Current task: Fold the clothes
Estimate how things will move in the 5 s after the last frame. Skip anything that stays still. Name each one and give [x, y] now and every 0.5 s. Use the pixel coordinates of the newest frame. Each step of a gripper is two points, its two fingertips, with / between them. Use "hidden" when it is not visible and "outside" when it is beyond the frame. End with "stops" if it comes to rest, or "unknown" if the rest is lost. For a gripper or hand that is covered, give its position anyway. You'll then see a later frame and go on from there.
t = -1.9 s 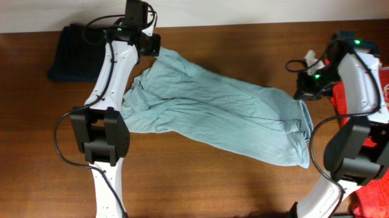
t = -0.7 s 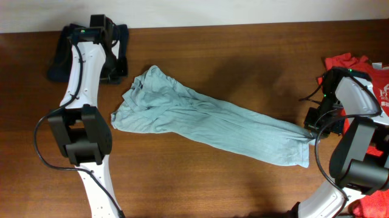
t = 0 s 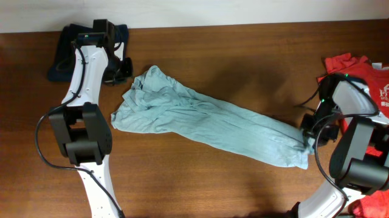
light blue shirt: [207, 119] [208, 119] [210, 116] [212, 113] [214, 110] stops
robot's left gripper: [126, 81]/[126, 81] [150, 78]/[150, 78] [155, 88]/[155, 88] [153, 95]/[153, 95] [154, 93]/[154, 93] [154, 90]/[154, 90] [154, 90]/[154, 90] [154, 90]/[154, 90] [155, 67]/[155, 67] [174, 84]/[174, 84] [170, 96]/[170, 96]
robot's right gripper: [303, 143]/[313, 147] [282, 120]/[293, 123] [275, 139]/[276, 140] [279, 138]/[279, 138] [284, 112]/[284, 112] [290, 101]/[290, 101] [303, 98]/[303, 98] [304, 129]/[304, 129] [298, 112]/[298, 113] [277, 108]/[279, 108] [277, 109]/[278, 110]

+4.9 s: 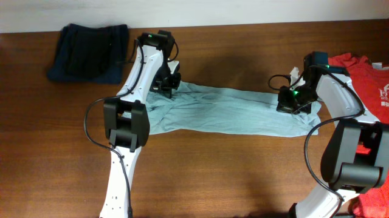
robot's left gripper: [170, 97]/[170, 97] [164, 89]/[168, 89] [157, 83]/[169, 83] [163, 91]/[169, 91] [163, 100]/[163, 100] [162, 103]/[162, 103] [163, 105]/[163, 105] [156, 123]/[156, 123] [147, 94]/[169, 95] [140, 97]/[151, 96] [141, 97]/[152, 96]
robot's right gripper: [277, 109]/[278, 110] [272, 107]/[286, 111] [267, 106]/[291, 113] stops

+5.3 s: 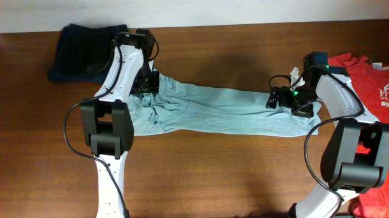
light blue shirt: [215, 109] [214, 109] [214, 109] [213, 109] [213, 109] [213, 109] [219, 109] [241, 108] [234, 108] [220, 108] [216, 108]
robot's left gripper: [140, 97]/[153, 96] [139, 102]/[139, 102] [125, 104]/[133, 103] [114, 71]/[139, 65] [103, 72]/[132, 64] stops
robot's right gripper: [267, 106]/[291, 113] [267, 106]/[291, 113] [267, 106]/[291, 113] [267, 107]/[291, 114] [304, 103]/[328, 115] [295, 110]/[315, 118] [307, 113]/[308, 113] [339, 102]/[339, 102] [284, 84]/[285, 84] [219, 100]/[239, 95] [262, 86]/[278, 87]

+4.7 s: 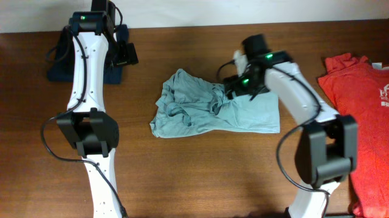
light blue shirt: [214, 108] [218, 108] [222, 108] [241, 107] [250, 107] [238, 108] [234, 107] [232, 106] stops
robot's right gripper: [226, 93]/[251, 89] [267, 93]/[283, 95] [267, 107]/[273, 108] [306, 105]/[306, 105] [299, 81]/[299, 81] [239, 80]/[239, 80] [204, 91]/[216, 89] [240, 80]/[246, 80] [237, 114]/[237, 114] [237, 96]/[237, 96] [253, 84]/[253, 84]

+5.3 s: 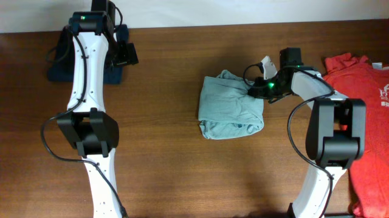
robot's left gripper: [103, 72]/[132, 64] [103, 72]/[132, 64] [103, 72]/[132, 64] [103, 72]/[132, 64] [103, 72]/[132, 64] [108, 61]/[135, 53] [171, 63]/[199, 61] [211, 91]/[237, 101] [208, 90]/[233, 100] [203, 96]/[228, 105] [202, 98]/[227, 105]
robot's right gripper: [249, 92]/[249, 92] [246, 86]/[246, 86] [241, 112]/[242, 112] [239, 120]/[240, 120] [249, 92]/[255, 93] [292, 85]/[310, 93] [300, 91]/[322, 99] stops

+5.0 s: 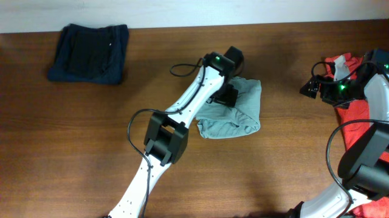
light blue shirt: [229, 105] [222, 100] [215, 95] [164, 65] [113, 35] [93, 30] [95, 42] [94, 47] stops
robot's left gripper: [202, 98]/[227, 105] [218, 103]/[221, 104] [205, 86]/[207, 87] [173, 44]/[176, 44] [92, 13]/[94, 11] [97, 43]/[99, 40] [85, 52]/[86, 50] [82, 68]/[89, 53] [57, 21]/[57, 21] [90, 66]/[90, 66] [77, 46]/[78, 45]

